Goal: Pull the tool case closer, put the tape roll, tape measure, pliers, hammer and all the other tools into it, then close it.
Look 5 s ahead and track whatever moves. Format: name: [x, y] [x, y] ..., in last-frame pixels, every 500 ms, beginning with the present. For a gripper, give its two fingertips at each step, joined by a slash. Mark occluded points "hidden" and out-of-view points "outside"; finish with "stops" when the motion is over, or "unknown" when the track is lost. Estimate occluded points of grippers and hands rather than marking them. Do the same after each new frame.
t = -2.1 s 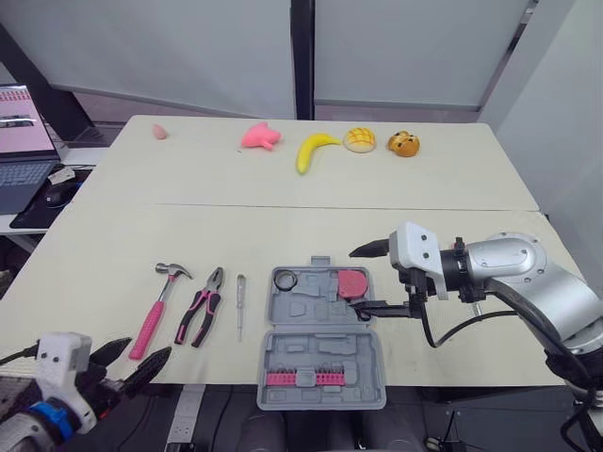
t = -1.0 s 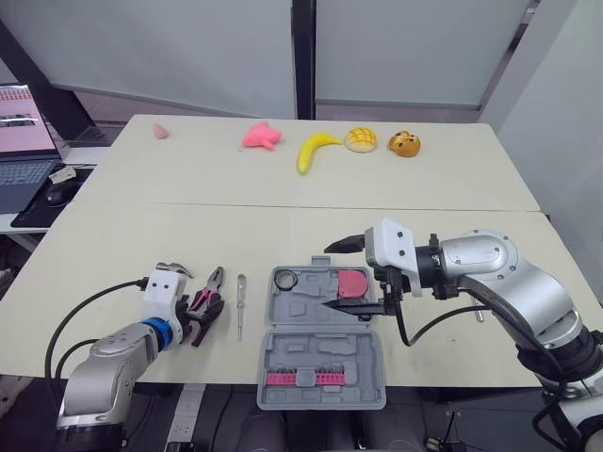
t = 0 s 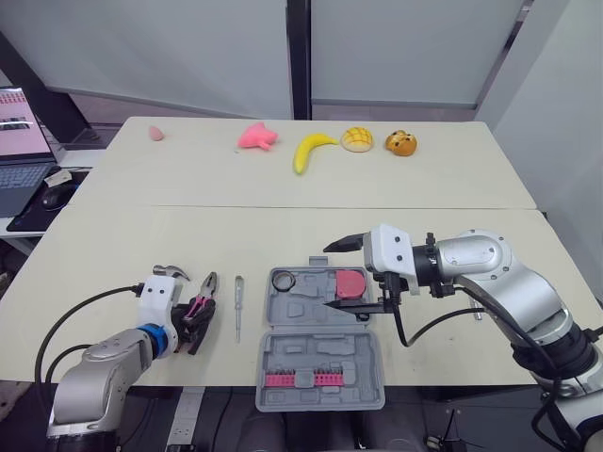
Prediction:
pink and black pliers: [197, 313] [211, 282] [265, 272] [300, 279] [309, 282] [309, 282] [313, 284] [315, 292] [312, 302] [308, 304] [305, 306]
left gripper: [196, 299]/[215, 301] [216, 268]/[231, 279] [272, 259]/[282, 278] [306, 266]/[310, 289] [316, 270]/[318, 293] [317, 272]/[318, 294] [287, 274]/[284, 307] [249, 282]/[241, 328] [237, 291]/[230, 341] [241, 289]/[235, 339] [247, 285]/[241, 335]
right gripper: [323, 250]/[323, 303] [337, 241]/[336, 293] [366, 249]/[359, 298] [351, 259]/[343, 305] [332, 267]/[327, 300] [326, 273]/[323, 293] [332, 276]/[331, 291] [336, 286]/[336, 296] [330, 297]/[330, 306] [326, 299]/[326, 308] [324, 300]/[324, 311]

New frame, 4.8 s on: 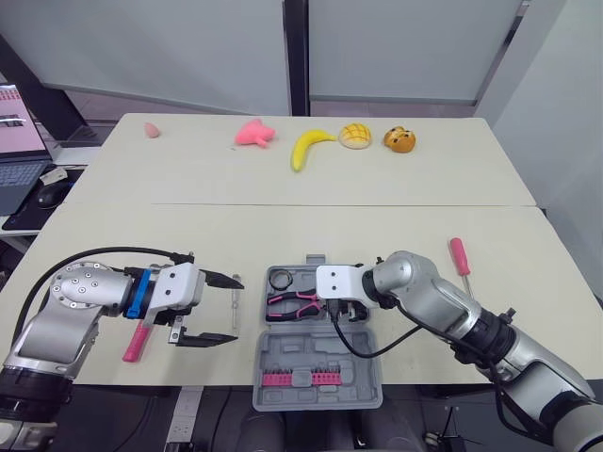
grey tool case: [318, 338] [318, 338] [318, 338] [318, 338] [318, 338] [318, 338] [318, 338] [318, 338] [317, 335] [316, 330] [315, 324]
left gripper: [245, 287]/[238, 338] [250, 281]/[244, 331] [249, 283]/[245, 331] [242, 281]/[242, 328] [235, 279]/[239, 324] [238, 298]/[242, 326] [244, 321]/[247, 329] [259, 324]/[261, 328] [264, 320]/[267, 324] [268, 315]/[270, 319] [269, 309]/[272, 312]
right gripper: [324, 300]/[324, 310] [324, 300]/[325, 312] [299, 288]/[316, 302] [298, 284]/[314, 296] [298, 280]/[313, 290] [334, 295]/[342, 302] [378, 314]/[378, 317] [377, 319]/[376, 322] [371, 318]/[369, 321] [366, 317]/[364, 320] [362, 313]/[360, 315]

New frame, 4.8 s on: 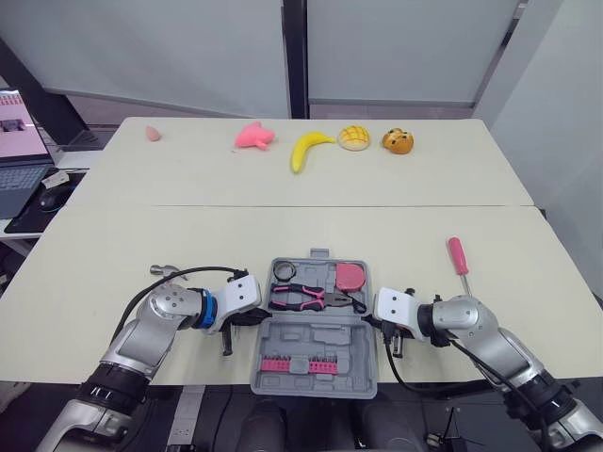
pink and black pliers: [308, 299] [307, 290] [306, 282] [305, 277] stops
grey tool case: [316, 328] [315, 318] [314, 308] [314, 302] stops
left gripper: [269, 313]/[272, 315] [269, 304]/[272, 307] [269, 296]/[272, 299] [257, 287]/[262, 294] [230, 279]/[239, 295] [202, 270]/[216, 296] [178, 272]/[197, 300] [158, 291]/[185, 309] [138, 309]/[174, 318] [152, 320]/[193, 318] [184, 310]/[226, 309]
right gripper: [363, 316]/[361, 319] [361, 307]/[359, 310] [358, 298]/[357, 300] [367, 291]/[364, 296] [391, 285]/[386, 297] [415, 280]/[407, 299] [426, 275]/[417, 303] [416, 271]/[408, 308] [406, 266]/[400, 313] [364, 259]/[362, 314] [351, 259]/[351, 313]

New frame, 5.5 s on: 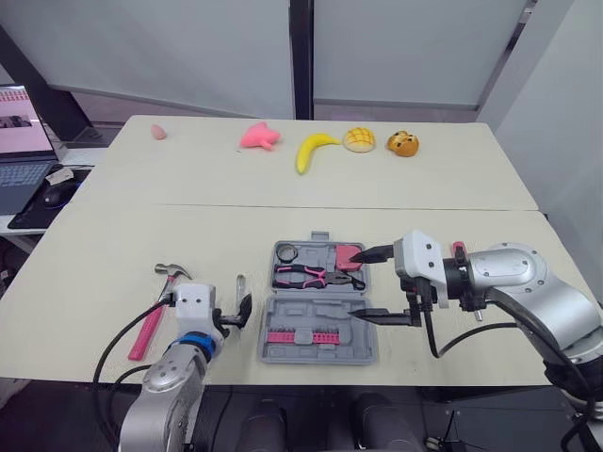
clear tester screwdriver: [239, 305] [236, 304] [229, 315] [228, 319] [228, 319] [228, 319] [225, 320] [223, 320] [223, 319] [215, 310] [221, 308]
left gripper: [212, 295]/[251, 293] [226, 296]/[243, 295] [224, 307]/[234, 307] [223, 310]/[239, 310] [196, 289]/[225, 298] [197, 293]/[222, 276] [204, 303]/[233, 288] [210, 315]/[239, 315] [217, 316]/[232, 317] [212, 308]/[221, 308] [223, 311]/[230, 308]
right gripper: [349, 260]/[348, 314] [347, 261]/[347, 314] [347, 263]/[347, 316] [346, 266]/[346, 318] [344, 264]/[344, 318] [337, 268]/[334, 321] [333, 273]/[327, 324] [333, 278]/[327, 329] [336, 279]/[331, 331] [335, 282]/[331, 335] [333, 286]/[328, 337]

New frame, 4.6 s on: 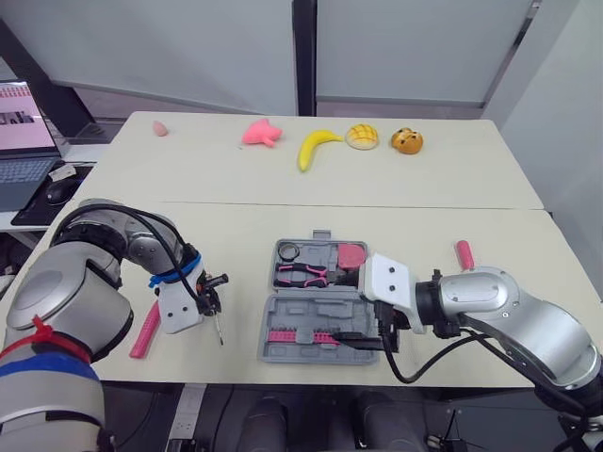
clear tester screwdriver: [212, 307] [223, 309] [216, 307] [227, 287] [226, 294] [228, 293] [229, 293] [229, 293] [229, 293] [225, 294] [259, 296]
left gripper: [209, 307]/[219, 306] [226, 312]/[233, 308] [225, 302]/[227, 310] [232, 279]/[236, 282] [226, 285]/[233, 287] [207, 286]/[241, 295] [206, 279]/[237, 295] [214, 276]/[240, 297] [219, 283]/[238, 302] [228, 291]/[232, 296] [262, 293]/[265, 298]
right gripper: [334, 282]/[331, 336] [332, 286]/[327, 338] [323, 284]/[318, 336] [320, 277]/[317, 329] [319, 271]/[317, 319] [324, 273]/[320, 321] [321, 269]/[315, 318] [318, 271]/[309, 319] [317, 269]/[308, 317] [318, 270]/[310, 319] [342, 274]/[333, 323]

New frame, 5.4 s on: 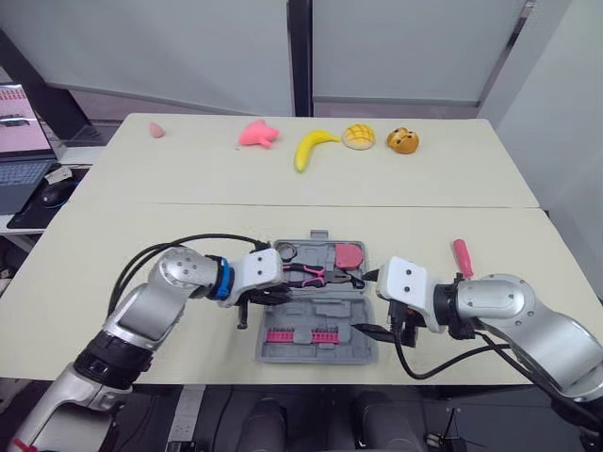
clear tester screwdriver: [285, 298] [303, 305] stops
left gripper: [289, 294]/[291, 299] [306, 302]/[307, 309] [310, 300]/[311, 307] [312, 300]/[313, 307] [309, 274]/[308, 304] [307, 283]/[307, 302] [305, 293]/[306, 300] [225, 288]/[234, 294] [125, 281]/[143, 286] [104, 305]/[133, 308] [82, 330]/[122, 331]
right gripper: [361, 277]/[351, 326] [365, 284]/[356, 331] [365, 283]/[356, 330] [365, 283]/[356, 330] [365, 283]/[356, 330] [365, 284]/[356, 330] [365, 285]/[356, 331] [425, 277]/[406, 315] [499, 266]/[467, 294] [503, 276]/[471, 303] [507, 287]/[475, 313]

